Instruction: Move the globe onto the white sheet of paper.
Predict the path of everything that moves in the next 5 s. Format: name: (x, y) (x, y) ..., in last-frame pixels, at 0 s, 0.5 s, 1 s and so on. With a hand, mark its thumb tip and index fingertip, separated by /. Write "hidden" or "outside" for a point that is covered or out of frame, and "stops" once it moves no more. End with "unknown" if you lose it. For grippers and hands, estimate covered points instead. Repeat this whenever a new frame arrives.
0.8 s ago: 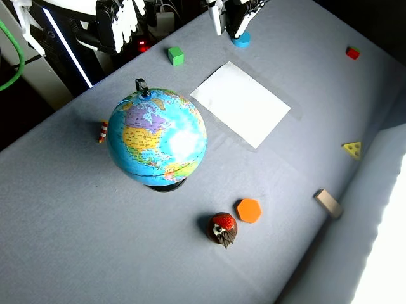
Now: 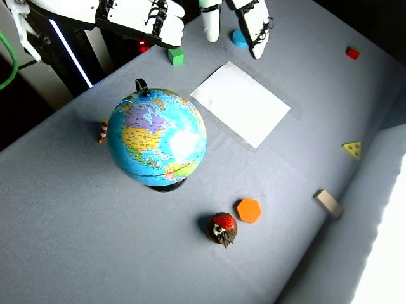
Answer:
blue globe on black stand: (157, 137) (157, 137) (157, 137) (157, 137) (157, 137) (157, 137) (183, 126) (223, 113) (238, 102) (247, 92) (256, 81)
left white robot hand: (150, 13)/(182, 12) (105, 30)/(137, 28) (86, 67)/(119, 69) (81, 119)/(115, 119) (95, 142)/(128, 145) (114, 157)/(145, 165) (143, 149)/(172, 157) (179, 135)/(203, 143) (190, 122)/(213, 129) (194, 110)/(217, 116) (198, 97)/(221, 103)
right white robot hand: (213, 40)/(256, 57) (197, 47)/(238, 63) (197, 52)/(241, 68) (196, 60)/(240, 77) (194, 63)/(236, 81) (191, 64)/(233, 84) (190, 65)/(232, 85) (188, 65)/(228, 81) (187, 64)/(226, 78) (185, 63)/(225, 75) (184, 63)/(224, 72)

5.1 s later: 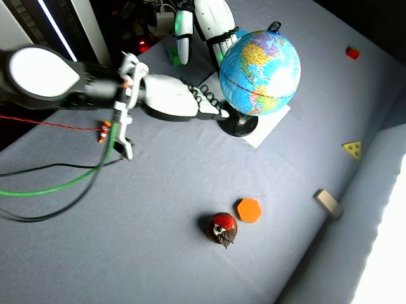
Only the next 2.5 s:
left white robot hand: (199, 94)/(222, 101) (151, 97)/(193, 119) (139, 82)/(182, 128) (139, 75)/(179, 125) (138, 71)/(182, 118) (138, 68)/(184, 114)
right white robot hand: (184, 63)/(224, 72) (166, 60)/(207, 85) (140, 59)/(187, 92) (133, 61)/(183, 96) (135, 61)/(185, 94) (136, 61)/(187, 92)

